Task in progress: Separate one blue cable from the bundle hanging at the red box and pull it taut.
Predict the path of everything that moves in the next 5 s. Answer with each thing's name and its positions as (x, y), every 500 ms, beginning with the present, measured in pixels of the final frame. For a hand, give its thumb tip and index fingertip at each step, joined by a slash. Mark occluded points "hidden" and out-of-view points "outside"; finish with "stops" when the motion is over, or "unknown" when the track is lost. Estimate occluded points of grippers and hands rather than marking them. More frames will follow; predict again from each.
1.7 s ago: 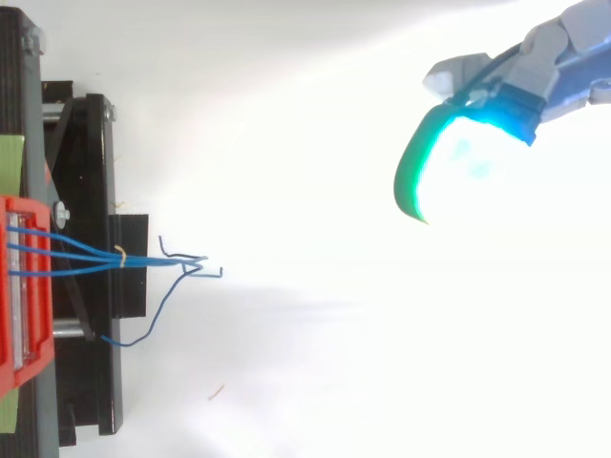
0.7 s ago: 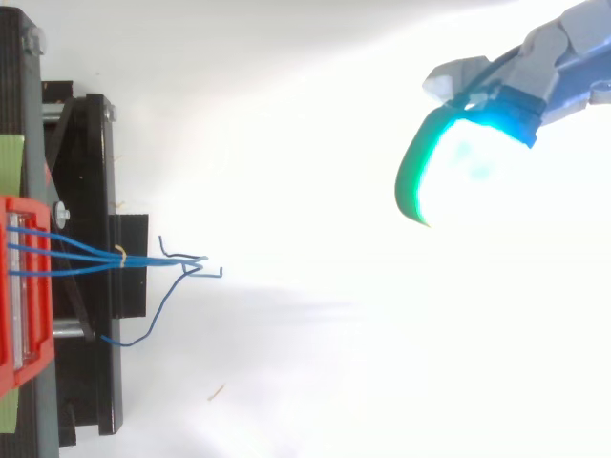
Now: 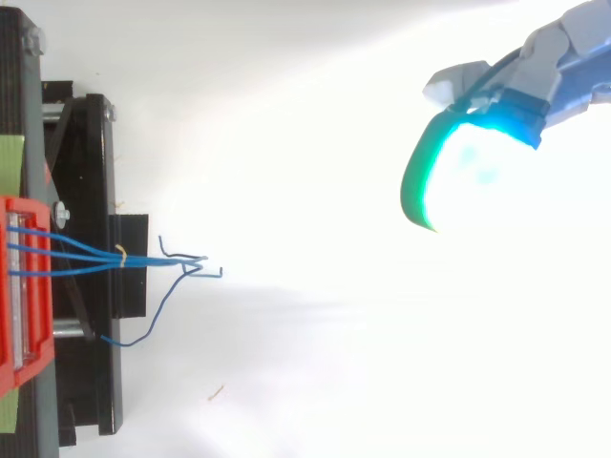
robot hand with glowing fingertips: (609, 310)/(451, 228) (609, 310)/(451, 228) (609, 307)/(448, 229) (558, 282)/(368, 220) (459, 289)/(282, 205) (354, 293)/(236, 197) (316, 262)/(218, 174) (282, 273)/(191, 187) (261, 271)/(175, 197) (258, 290)/(166, 227) (252, 302)/(158, 245)

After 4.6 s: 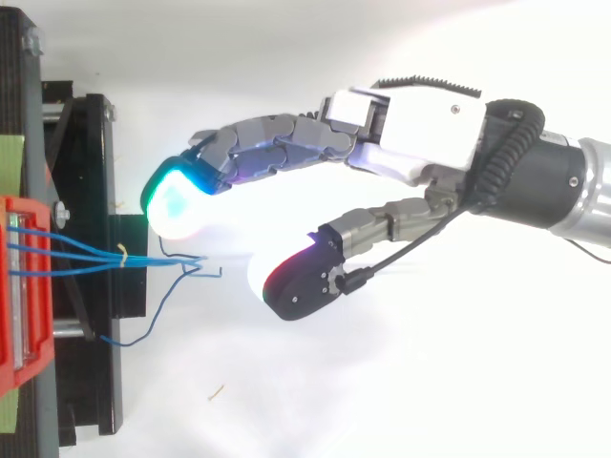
blue cable: (119, 256) (119, 256) (121, 258) (126, 263) (129, 270) (124, 276) (124, 277) (132, 267) (149, 259) (160, 260) (155, 268)
blue cable: (136, 265) (136, 265) (141, 266) (150, 272) (153, 280) (145, 288) (144, 292) (153, 285) (163, 275) (168, 273) (161, 284)
blue cable: (116, 265) (116, 265) (119, 266) (128, 272) (133, 281) (126, 290) (126, 295) (134, 288) (142, 280) (145, 278) (143, 290)
yellow rubber band tie: (122, 255) (122, 255) (124, 258) (132, 267) (138, 275) (141, 284) (142, 288) (147, 281) (154, 270) (156, 268) (166, 280)
robot hand with glowing fingertips: (258, 295)/(165, 235) (250, 303)/(156, 248) (235, 315)/(132, 269) (225, 325)/(127, 290) (222, 332)/(126, 298) (213, 341)/(128, 313) (209, 343)/(137, 324) (210, 337)/(148, 318) (200, 318)/(155, 308) (197, 305)/(156, 306) (200, 323)/(167, 317)

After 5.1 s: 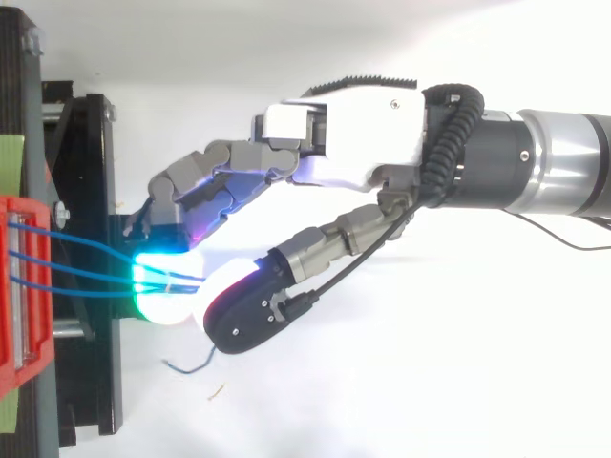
blue cable: (153, 270) (155, 273) (155, 273) (155, 274) (155, 274) (156, 271) (158, 265) (159, 258) (160, 253) (163, 247) (165, 241)
blue cable: (159, 286) (161, 292) (159, 293) (158, 296) (158, 298) (158, 298) (158, 294) (160, 286) (162, 281) (166, 278) (168, 274)
blue cable: (142, 293) (142, 299) (142, 302) (141, 306) (141, 309) (142, 310) (143, 308) (144, 302) (145, 296) (147, 293) (147, 290)
yellow rubber band tie: (168, 283) (177, 289) (182, 292) (185, 295) (193, 298) (197, 297) (201, 294) (205, 286) (210, 281) (217, 277) (219, 272)
robot hand with glowing fingertips: (201, 328)/(169, 320) (218, 343)/(178, 325) (210, 330)/(183, 327) (220, 346)/(186, 330) (222, 341)/(193, 332) (216, 331)/(197, 331) (224, 335)/(200, 325) (237, 336)/(204, 316) (221, 317)/(209, 313) (237, 321)/(215, 306) (223, 291)/(216, 299)

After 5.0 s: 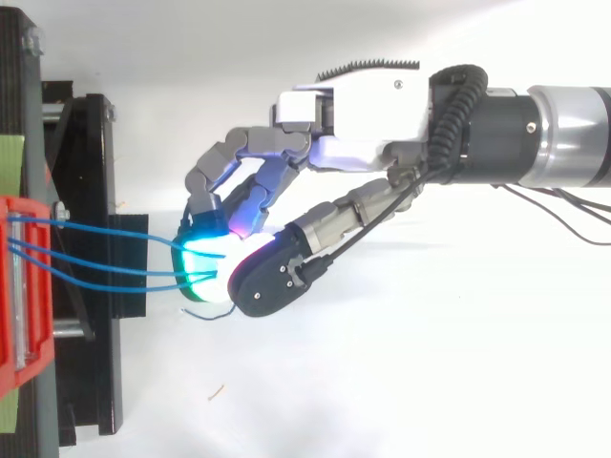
blue cable: (165, 241) (167, 238) (167, 238) (167, 237) (167, 238) (167, 234) (167, 233) (170, 228) (171, 230) (173, 228) (174, 222)
blue cable: (168, 274) (168, 272) (168, 272) (168, 273) (166, 278) (164, 278) (156, 285) (116, 315) (125, 314) stops
blue cable: (147, 290) (148, 291) (148, 291) (147, 292) (145, 298) (145, 298) (136, 305) (96, 326) (100, 326) (103, 325) (104, 323)
yellow rubber band tie: (219, 272) (224, 272) (224, 272) (224, 273) (228, 280) (229, 280) (230, 282) hidden (179, 315) (180, 312) (181, 308)
robot hand with glowing fingertips: (223, 291)/(216, 299) (245, 320)/(219, 297) (241, 304)/(219, 297) (228, 294)/(219, 294) (236, 305)/(219, 294) (245, 308)/(219, 294) (240, 308)/(222, 291) (251, 309)/(225, 286) (225, 274)/(225, 284) (221, 261)/(225, 281) (218, 250)/(225, 278)

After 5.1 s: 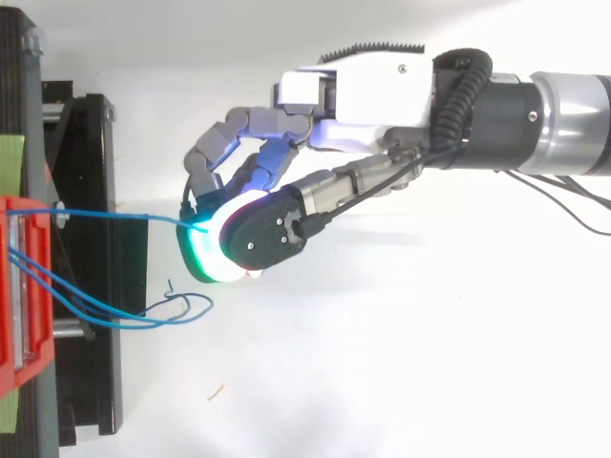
blue cable: (174, 220) (178, 237) (177, 239) (178, 236) (177, 236) (177, 242) (179, 240) (180, 238) (181, 232) (184, 221) (198, 229)
robot hand with glowing fingertips: (213, 244)/(225, 278) (214, 261)/(224, 277) (221, 272)/(222, 277) (223, 266)/(223, 277) (214, 250)/(223, 277) (216, 261)/(222, 277) (217, 256)/(224, 276) (219, 252)/(226, 276) (219, 245)/(227, 270) (224, 232)/(233, 256) (250, 244)/(256, 255)

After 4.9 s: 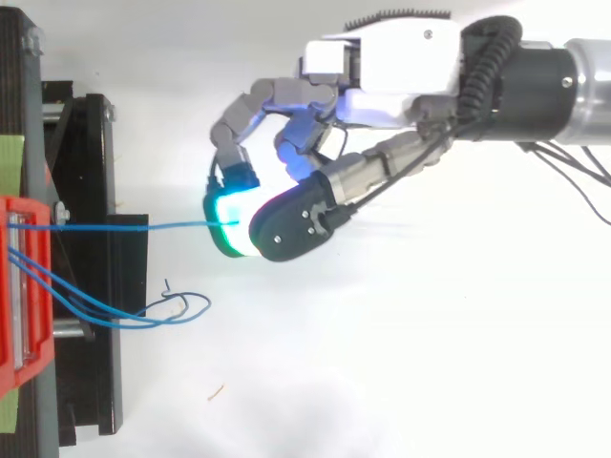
blue cable: (193, 224) (219, 248) (231, 255) (231, 255) (231, 257) (232, 260) stops
blue cable: (121, 313) (108, 331) stops
yellow rubber band tie: (181, 308) (175, 326) stops
robot hand with glowing fingertips: (243, 239)/(247, 252) (281, 265)/(293, 267) (268, 276)/(276, 274) (268, 276)/(274, 275) (267, 275)/(272, 278) (268, 276)/(273, 281) stops

